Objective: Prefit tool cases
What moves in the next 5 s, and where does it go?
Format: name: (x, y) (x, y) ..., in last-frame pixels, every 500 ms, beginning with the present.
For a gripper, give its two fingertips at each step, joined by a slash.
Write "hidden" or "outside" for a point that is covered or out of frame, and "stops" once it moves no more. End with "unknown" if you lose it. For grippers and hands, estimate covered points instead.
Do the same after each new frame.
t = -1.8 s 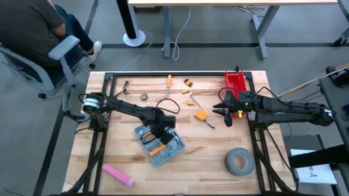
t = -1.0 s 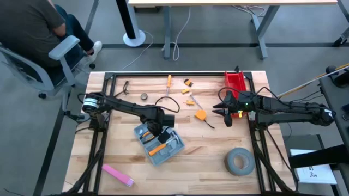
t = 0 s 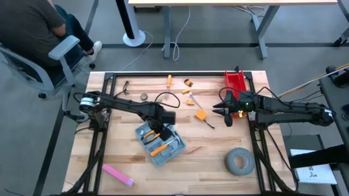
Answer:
robot's left gripper: (158, 130)/(158, 130) (158, 133)/(158, 133) (159, 129)/(159, 129) (151, 143)/(151, 143) (148, 145)/(148, 145) (148, 145)/(148, 145) (151, 139)/(151, 139) (150, 138)/(150, 138) (155, 130)/(155, 130) (154, 128)/(156, 130) (150, 128)/(153, 132)

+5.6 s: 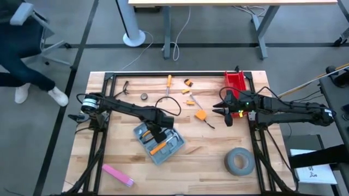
gray plastic tool case: (159, 139) (160, 139) (159, 140) (157, 141) (156, 142) (155, 143) stops
orange-handled hammer: (164, 144) (165, 145) (164, 145) (162, 147) (161, 147) (160, 148) stops
robot's left gripper: (153, 128)/(154, 130) (155, 129)/(157, 132) (155, 128)/(156, 130) (154, 135)/(155, 137) (155, 131)/(157, 133) (152, 136)/(153, 138) (152, 127)/(154, 129) (144, 132)/(145, 134) (150, 139)/(152, 140) (143, 141)/(144, 142) (141, 136)/(142, 137)
robot's right gripper: (213, 110)/(213, 107) (213, 110)/(213, 108) (213, 111)/(213, 107) (213, 110)/(213, 107) (213, 110)/(213, 107) (213, 110)/(213, 107) (213, 112)/(213, 109) (213, 117)/(213, 113) (206, 125)/(205, 122) (191, 140)/(189, 136) (181, 154)/(179, 151)

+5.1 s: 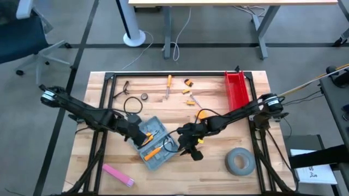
gray plastic tool case: (154, 144) (154, 144) (153, 142) (150, 137) (152, 137) (153, 137) (153, 137) (153, 137) (158, 137) (167, 137) (177, 136)
orange and black pliers: (146, 139) (146, 139) (146, 138) (144, 136) (146, 136) (146, 136) (146, 136) (146, 136) (152, 137) (161, 139) (171, 138)
orange-handled hammer: (159, 149) (159, 149) (158, 147) (157, 140) (159, 141) (160, 141) (160, 141) (160, 141) (167, 140) (177, 139) (187, 137)
robot's left gripper: (140, 135)/(142, 136) (140, 133)/(142, 134) (142, 133)/(143, 134) (144, 134)/(145, 135) (140, 136)/(142, 137) (135, 135)/(136, 136) (129, 132)/(131, 133) (125, 130)/(127, 131) (132, 135)/(134, 136) (144, 140)/(146, 141) (154, 138)/(156, 139)
robot's right gripper: (180, 155)/(178, 152) (177, 156)/(175, 153) (177, 151)/(176, 148) (174, 132)/(173, 130) (177, 140)/(176, 137) (172, 141)/(171, 139) (174, 135)/(173, 133) (179, 137)/(178, 135) (187, 134)/(186, 131) (195, 129)/(194, 127) (197, 127)/(196, 124)

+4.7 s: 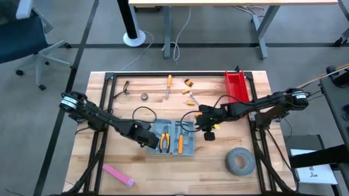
gray plastic tool case: (170, 137) (181, 136) stops
orange and black pliers: (165, 139) (176, 138) stops
orange-handled hammer: (181, 138) (191, 136) stops
robot's left gripper: (148, 141)/(149, 141) (157, 138)/(158, 138) (156, 123)/(157, 124) (166, 104)/(169, 106) (166, 101)/(169, 103) (163, 103)/(166, 105) (162, 103)/(167, 105) (163, 103)/(167, 105) (163, 103)/(167, 106) (162, 103)/(167, 106) (169, 103)/(173, 105)
robot's right gripper: (195, 128)/(195, 126) (200, 123)/(200, 120) (204, 117)/(204, 114) (205, 115)/(205, 111) (203, 118)/(203, 113) (209, 121)/(209, 115) (211, 128)/(211, 121) (213, 128)/(213, 121) (213, 124)/(213, 122) (213, 122)/(213, 122) (206, 114)/(206, 114)

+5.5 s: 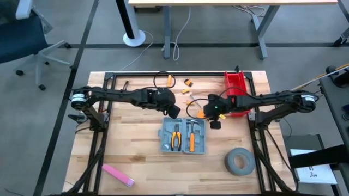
orange tape measure: (202, 114) (202, 113) (202, 113) hidden (202, 113) (201, 112) (200, 112) (198, 113) (196, 115) stops
robot's left gripper: (169, 105)/(173, 107) (168, 106)/(173, 109) (168, 106)/(172, 109) (167, 106)/(171, 110) (166, 107)/(171, 111) (165, 108)/(170, 112) (164, 108)/(170, 112) (165, 109)/(170, 113) (174, 115)/(179, 120) (177, 121)/(182, 126) (180, 121)/(184, 125)

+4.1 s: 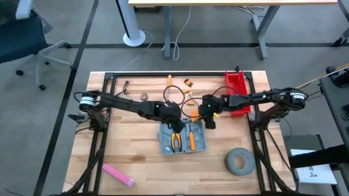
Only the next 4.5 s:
orange tape measure: (195, 115) (193, 117) (194, 114) (203, 117) (205, 116) (206, 115) hidden hidden (208, 112) hidden
robot's left gripper: (175, 117)/(180, 121) (178, 121)/(182, 126) (180, 121)/(184, 125) (186, 117)/(190, 122) (187, 115)/(192, 122) (187, 116)/(193, 123) (189, 118)/(194, 125) (177, 121)/(183, 128) stops
robot's right gripper: (199, 118)/(199, 113) (199, 117)/(199, 117) (198, 116)/(198, 116) (197, 113)/(197, 113) (194, 111)/(194, 111) (198, 110)/(198, 110) (206, 112)/(206, 109) (205, 115)/(206, 106) (205, 116)/(205, 107) (205, 115)/(205, 110)

